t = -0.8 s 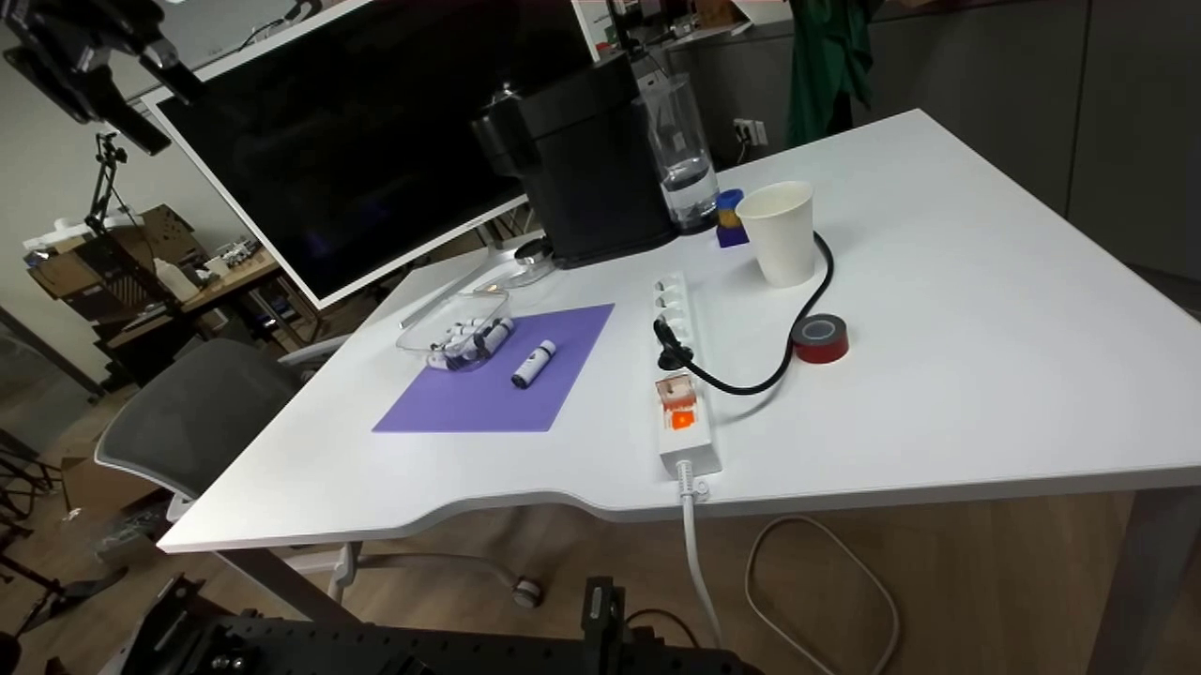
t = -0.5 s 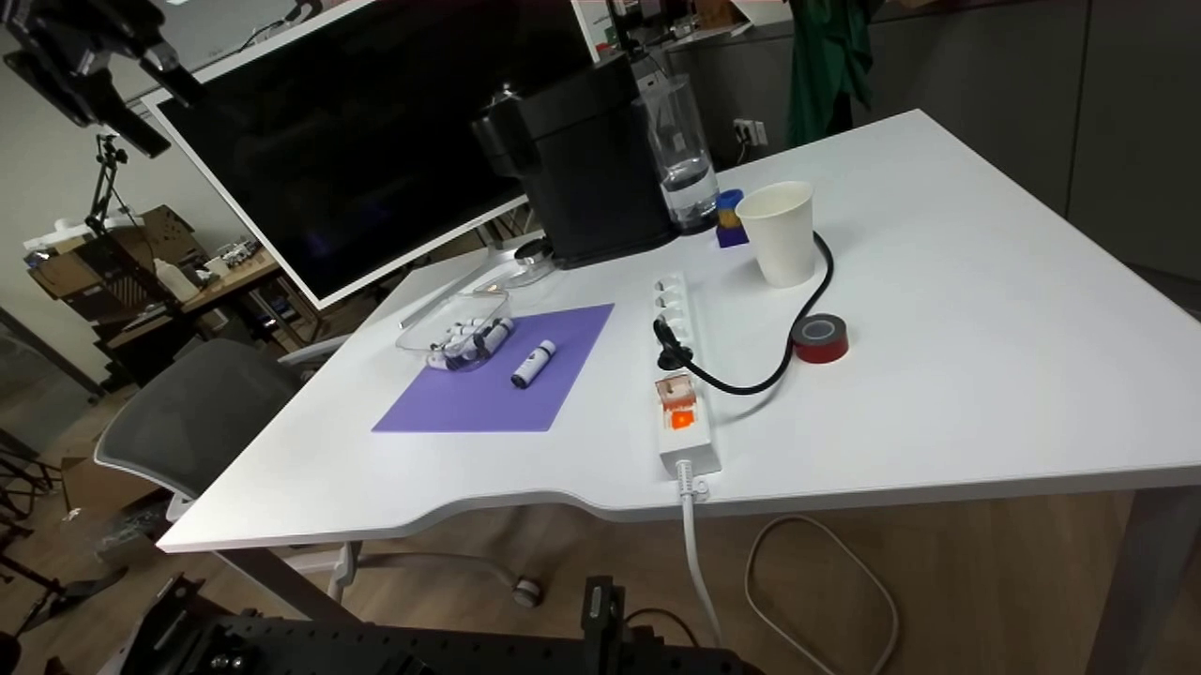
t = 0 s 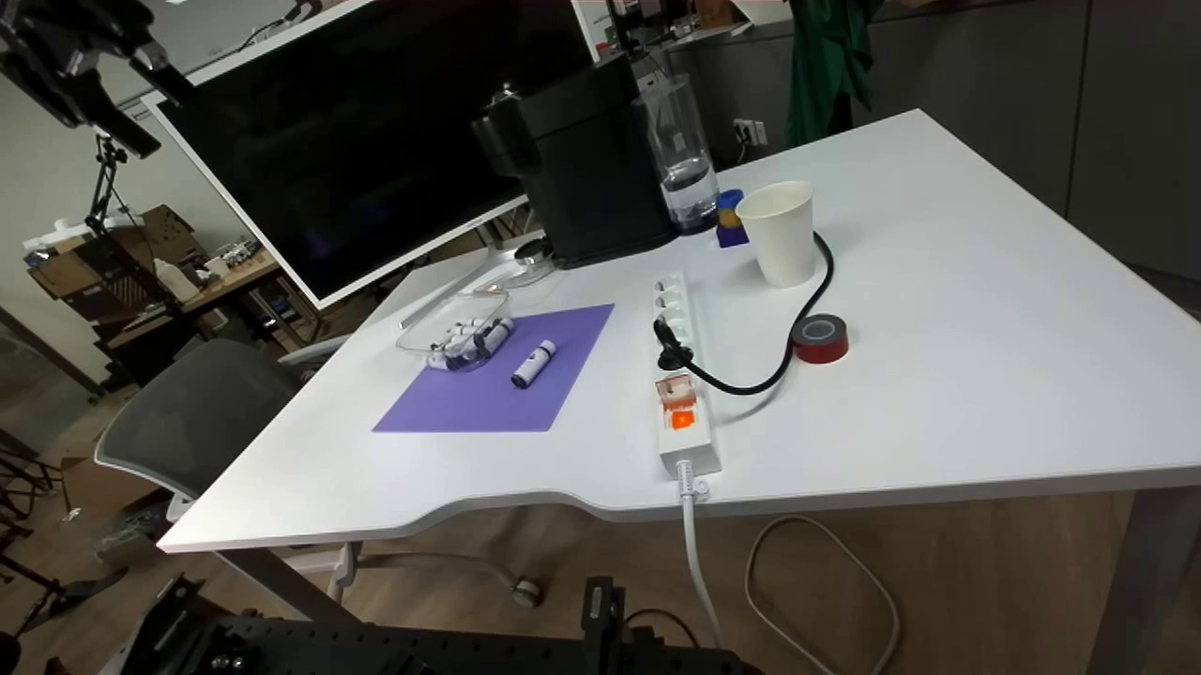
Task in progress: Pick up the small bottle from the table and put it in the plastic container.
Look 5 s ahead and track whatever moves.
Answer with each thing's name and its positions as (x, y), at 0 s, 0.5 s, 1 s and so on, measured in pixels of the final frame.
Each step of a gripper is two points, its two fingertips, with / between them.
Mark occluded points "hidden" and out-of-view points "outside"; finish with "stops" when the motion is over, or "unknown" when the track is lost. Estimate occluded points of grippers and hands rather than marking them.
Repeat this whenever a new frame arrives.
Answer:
gripper: (189, 97)/(153, 146) (189, 97)/(153, 146) (189, 97)/(153, 146) (214, 106)/(176, 151) (357, 125)/(311, 163) (439, 194)/(386, 225) (451, 199)/(399, 228) (508, 249)/(457, 263) (531, 311)/(482, 312) (547, 347)/(498, 345) (551, 369)/(515, 366)

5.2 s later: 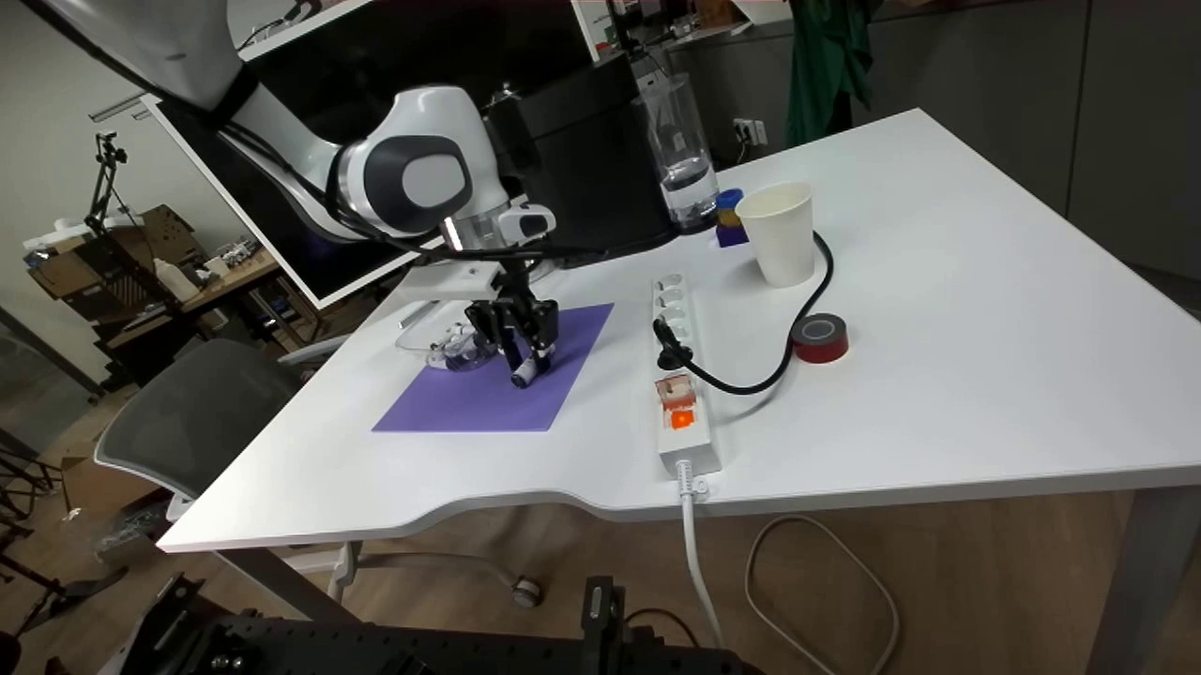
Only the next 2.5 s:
small white bottle with dark cap: (531, 364) (526, 352) (503, 281) (481, 266) (474, 296) (473, 323)
gripper: (547, 369)/(520, 368) (537, 356)/(522, 356) (515, 280)/(501, 282) (489, 256)/(476, 259) (483, 287)/(470, 289) (491, 289)/(458, 294)

